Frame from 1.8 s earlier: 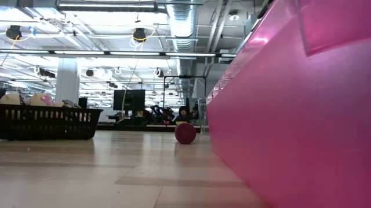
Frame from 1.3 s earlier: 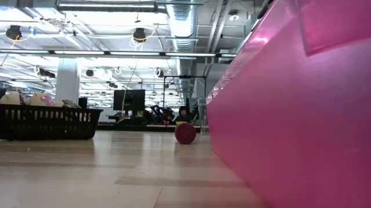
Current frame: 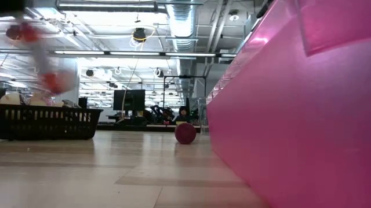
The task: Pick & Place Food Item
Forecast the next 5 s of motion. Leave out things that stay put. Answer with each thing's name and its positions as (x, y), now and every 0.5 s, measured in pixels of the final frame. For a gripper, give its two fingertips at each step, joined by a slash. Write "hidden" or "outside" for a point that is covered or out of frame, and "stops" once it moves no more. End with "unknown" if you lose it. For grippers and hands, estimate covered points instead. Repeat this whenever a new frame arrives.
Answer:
white tube with red cap: (42, 58) (168, 43) (204, 62) (208, 80) (206, 90) hidden hidden hidden hidden hidden hidden
robot's left gripper: (16, 32)/(10, 20) (175, 17)/(178, 10) (203, 67)/(207, 64) (210, 88)/(215, 85) (207, 92)/(213, 88) (208, 73)/(213, 66) (161, 71)/(151, 65) (181, 100)/(166, 104) (191, 118)/(176, 125) (189, 134)/(173, 140) (178, 134)/(171, 135)
robot's right gripper: (258, 16)/(264, 23) (261, 9)/(266, 16) (265, 16)/(270, 23) (265, 19)/(271, 25) (265, 19)/(271, 25) (265, 18)/(271, 25) (265, 16)/(271, 23) (266, 18)/(272, 25) (267, 21)/(273, 29) (266, 25)/(273, 32) (264, 28)/(271, 35)

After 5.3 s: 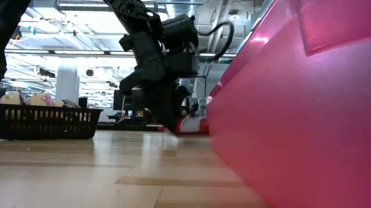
robot's left gripper: (178, 131)/(172, 132) (220, 50)/(222, 45) (228, 74)/(233, 71) (221, 99)/(225, 97) (219, 100)/(225, 97) (220, 81)/(226, 76) (191, 18)/(194, 8) outside outside outside outside
robot's right gripper: (263, 30)/(270, 37) (262, 29)/(269, 36) (257, 22)/(263, 29) (257, 22)/(264, 29) (257, 22)/(264, 30) (267, 33)/(274, 40) (350, 65)/(362, 67) (359, 104)/outside outside outside outside

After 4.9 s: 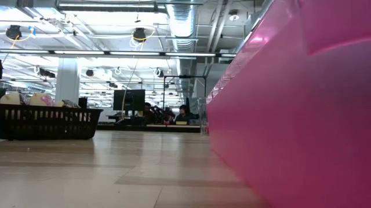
pink plastic bin: (300, 107) (300, 107) (300, 107) (300, 107) (300, 107) (300, 107) (300, 107) (300, 107) (300, 107) (301, 107) (319, 112)
robot's right gripper: (370, 141)/outside outside outside outside outside outside (350, 96)/(350, 96) (292, 39)/(292, 39) outside outside (315, 60)/(319, 62)

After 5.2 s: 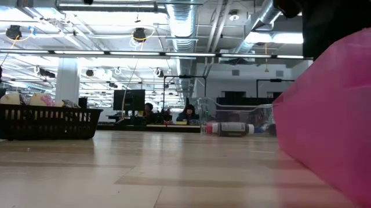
pink plastic bin: (332, 116) (332, 116) (332, 116) (332, 116) (332, 116) (330, 116) (323, 119) (319, 120) stops
robot's left gripper: outside (116, 56)/(115, 46) (106, 66)/(103, 60) (101, 60)/(100, 55) (103, 66)/(101, 61) (103, 69)/(102, 63) (103, 70)/(102, 65) (103, 72)/(102, 67) stops
robot's right gripper: (311, 58)/(319, 64) (314, 35)/(322, 44) (314, 38)/(322, 47) (322, 43)/(328, 51) (283, 61)/(289, 65) (298, 123)/(302, 123) (269, 122)/(274, 124) (251, 116)/(256, 119) (163, 9)/(165, 15) (148, 25)/(150, 29) (227, 31)/(227, 33)

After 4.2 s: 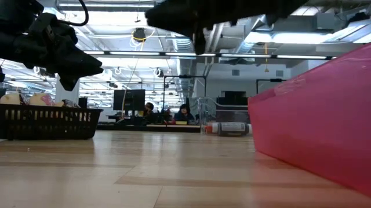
robot's right gripper: (147, 15)/(149, 20) (182, 10)/(182, 14) (248, 40)/(248, 43) (275, 57)/(274, 59) (294, 59)/(291, 61) (297, 47)/(294, 50) stops

